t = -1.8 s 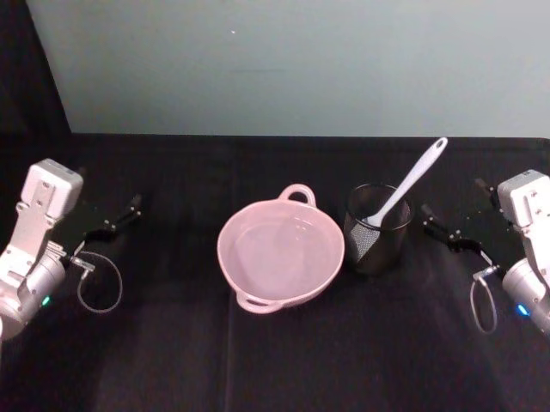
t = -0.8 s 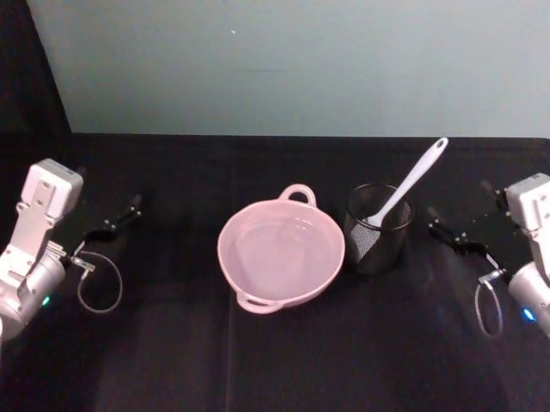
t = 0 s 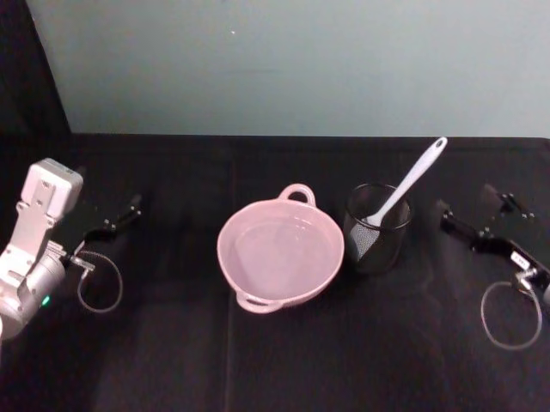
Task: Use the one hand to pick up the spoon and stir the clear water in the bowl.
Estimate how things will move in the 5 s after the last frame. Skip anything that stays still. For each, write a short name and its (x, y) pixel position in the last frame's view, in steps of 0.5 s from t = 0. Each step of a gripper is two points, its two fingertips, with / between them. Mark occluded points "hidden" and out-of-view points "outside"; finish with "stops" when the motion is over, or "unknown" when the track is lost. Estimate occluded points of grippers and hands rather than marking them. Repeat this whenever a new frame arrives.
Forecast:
white silicone spatula spoon: (396, 199) (396, 199) (396, 199) (396, 199) (396, 199) (397, 198) (381, 178) (361, 153) (342, 128) (310, 178) (280, 217)
robot's right gripper: (435, 207)/(481, 192) (420, 179)/(456, 179) (399, 162)/(434, 165) (396, 158)/(430, 162) (400, 158)/(426, 161) (411, 160)/(419, 161) (423, 153)/(428, 152) (442, 103)/(448, 101) (361, 68)/(367, 64) (296, 144)/(301, 139) (271, 190)/(276, 185)

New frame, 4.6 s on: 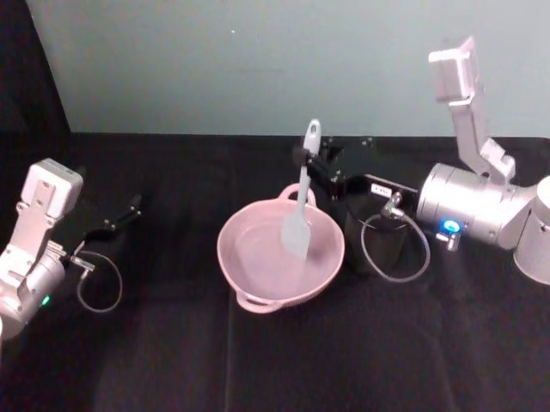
white silicone spatula spoon: (302, 191) (275, 223) (272, 191) (273, 211) (274, 221) (275, 193) (271, 199) (266, 214) (267, 223) (279, 222) (290, 222)
robot's right gripper: (295, 157)/(300, 152) (263, 191)/(268, 186) (261, 158)/(267, 153) (289, 168)/(294, 163) (256, 202)/(261, 196) (255, 163)/(261, 157) (290, 154)/(296, 149) (274, 188)/(280, 182) (242, 177)/(248, 172) (266, 144)/(272, 139) (292, 169)/(299, 164)

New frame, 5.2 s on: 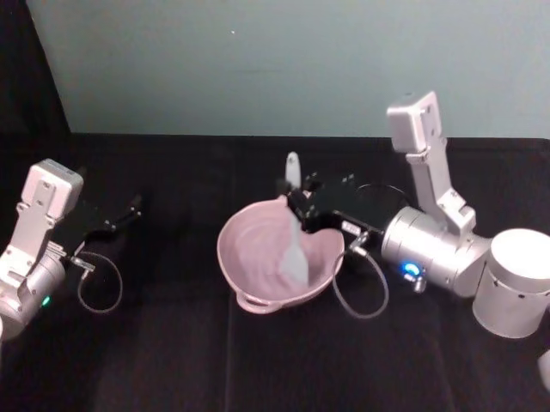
white silicone spatula spoon: (295, 221) (254, 216) (272, 187) (303, 193) (270, 220) (275, 219) (291, 212) (294, 208) (258, 211) (271, 187) (276, 207)
robot's right gripper: (278, 187)/(284, 182) (234, 179)/(240, 174) (264, 143)/(271, 139) (298, 162)/(304, 158) (257, 190)/(263, 186) (250, 160)/(257, 156) (294, 147)/(301, 143) (283, 178)/(289, 174) (241, 177)/(247, 172) (268, 141)/(275, 137) (296, 160)/(303, 156)

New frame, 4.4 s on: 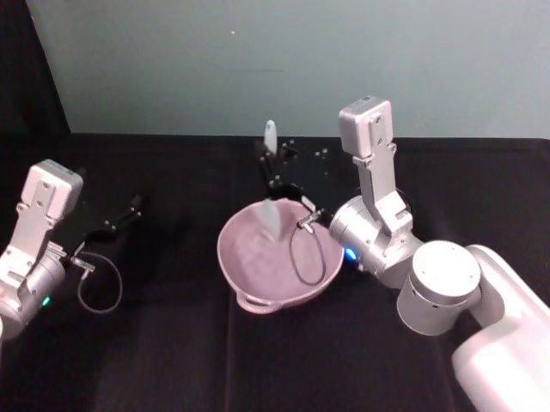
white silicone spatula spoon: (270, 183) (275, 203) (279, 223) (256, 208) (290, 183) (295, 208) (262, 217) (270, 191) (298, 194) (282, 220) (268, 214)
robot's right gripper: (258, 146)/(266, 142) (297, 152)/(304, 148) (265, 184)/(272, 180) (245, 168)/(252, 164) (278, 146)/(285, 142) (287, 171)/(294, 167) (246, 186)/(252, 182) (257, 153)/(265, 149) (287, 159)/(295, 154) (272, 190)/(279, 186) (252, 176)/(259, 172)

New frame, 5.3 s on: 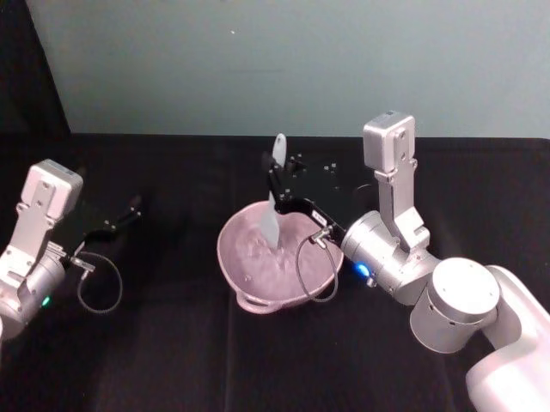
white silicone spatula spoon: (273, 193) (299, 170) (319, 158) (364, 132) (394, 131) (410, 141) (405, 167) (403, 185) (399, 194) (400, 195) (398, 198)
robot's right gripper: (266, 158)/(273, 154) (293, 135)/(301, 131) (319, 117)/(326, 114) (373, 84)/(381, 83) (416, 75)/(424, 74) (425, 93)/(432, 94) (420, 126)/(427, 127) (419, 142)/(426, 144) (416, 152)/(422, 154) (417, 154)/(424, 156) (414, 157)/(420, 159)

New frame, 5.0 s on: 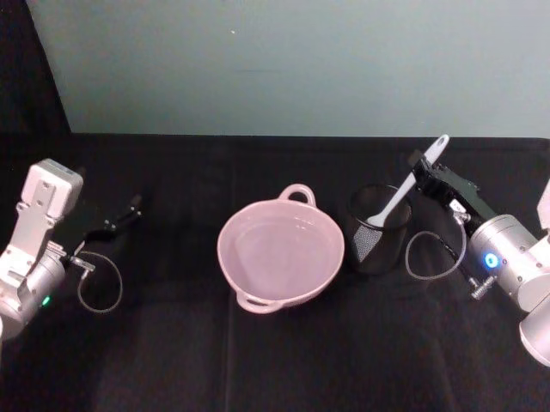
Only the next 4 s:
robot's right gripper: (414, 157)/(420, 159) (415, 156)/(421, 157) (412, 153)/(418, 154) (412, 154)/(418, 155) (405, 150)/(422, 155) (397, 148)/(431, 158) (416, 166)/(461, 170) (464, 182)/(521, 172) (490, 188)/outside

